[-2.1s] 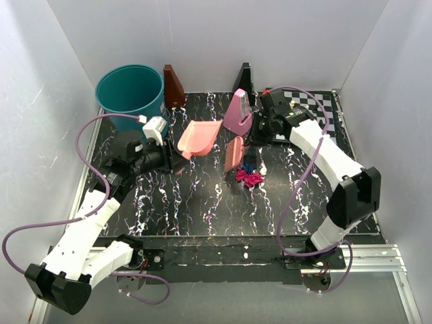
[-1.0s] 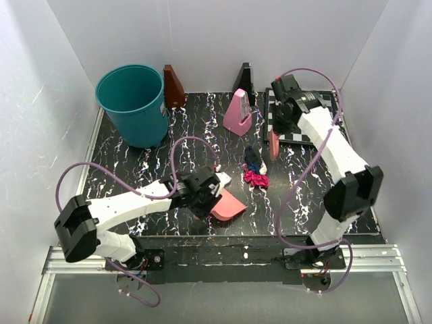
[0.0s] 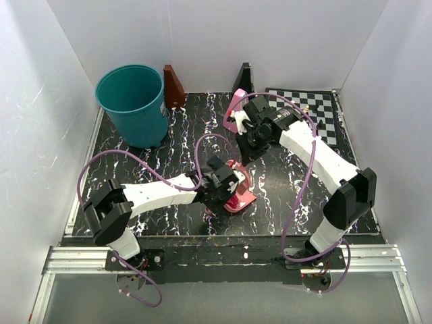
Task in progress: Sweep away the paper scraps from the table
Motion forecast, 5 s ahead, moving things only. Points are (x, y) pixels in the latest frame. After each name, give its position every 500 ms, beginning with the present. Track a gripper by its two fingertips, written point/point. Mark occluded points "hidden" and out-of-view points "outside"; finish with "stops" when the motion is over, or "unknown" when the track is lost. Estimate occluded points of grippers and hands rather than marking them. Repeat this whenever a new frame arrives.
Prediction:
salmon pink dustpan: (235, 199) (235, 199) (225, 181) (205, 145) (172, 96) (146, 72) (134, 57) (155, 68) (177, 113) (202, 142) (222, 176)
salmon pink hand brush: (242, 173) (260, 158) (270, 149) (271, 147) (271, 147) (269, 147) (261, 145) (214, 151) (217, 167) (258, 155) (275, 147)
magenta paper scrap: (234, 200) (236, 199) (225, 181) (203, 147) (169, 99) (140, 80) hidden hidden hidden hidden hidden
black paper scrap: (215, 165) (214, 167) (214, 168) (214, 168) (214, 168) (214, 168) (214, 168) (214, 168) hidden hidden (250, 162)
robot's left gripper: (213, 204)/(217, 208) (214, 204)/(218, 208) (210, 200)/(215, 204) (189, 167)/(195, 169) (159, 110)/(165, 110) (143, 99)/(144, 94) (138, 84)/(134, 80) (153, 101)/(156, 99) (168, 139)/(173, 139) (192, 157)/(198, 158) (198, 185)/(203, 188)
robot's right gripper: (245, 163)/(245, 163) (266, 141)/(267, 140) (268, 140)/(268, 140) (274, 132)/(275, 132) (272, 137)/(273, 136) (271, 138)/(272, 137) (265, 139)/(266, 139) (228, 141)/(229, 141) (229, 156)/(229, 156) (268, 148)/(268, 149) (285, 133)/(286, 133)

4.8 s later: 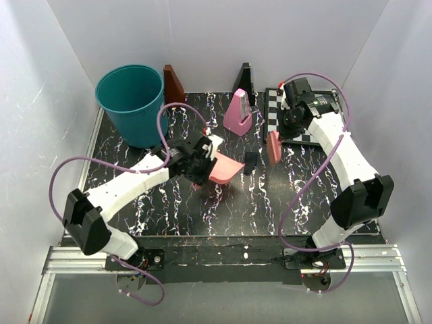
salmon pink dustpan: (222, 169) (223, 188) (225, 189) (220, 169) (205, 134) (152, 71) (132, 55) (173, 81) (201, 133) (200, 158) (196, 157)
salmon pink hand brush: (274, 146) (277, 148) (249, 162) (254, 156) (269, 146) (260, 153) (257, 157) (260, 158) (259, 164) (255, 165) (248, 155)
black paper scrap: (250, 162) (250, 162) (235, 181) (221, 168) (202, 135) (148, 80) hidden hidden hidden hidden hidden
robot's left gripper: (200, 179)/(206, 182) (201, 192)/(205, 196) (202, 198)/(207, 202) (202, 194)/(207, 198) (186, 154)/(192, 156) (146, 89)/(150, 86) (139, 84)/(136, 80) (158, 87)/(159, 84) (197, 170)/(203, 171) (190, 171)/(196, 172) (174, 164)/(199, 166)
robot's right gripper: (281, 138)/(282, 138) (270, 140)/(271, 139) (253, 151)/(253, 150) (255, 141)/(256, 141) (278, 143)/(279, 143) (271, 151)/(272, 151) (271, 156)/(272, 156) (275, 154)/(276, 154) (272, 162)/(272, 162) (270, 167)/(270, 167) (260, 155)/(261, 155)

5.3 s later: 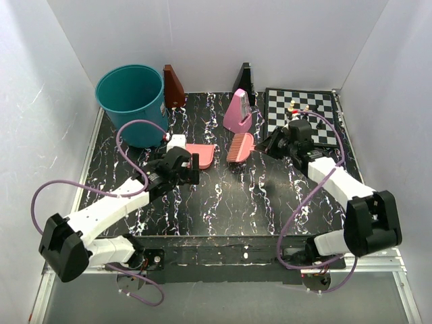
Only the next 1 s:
robot's right gripper: (257, 147)/(257, 147) (266, 132)/(284, 137) (284, 159)/(304, 161)

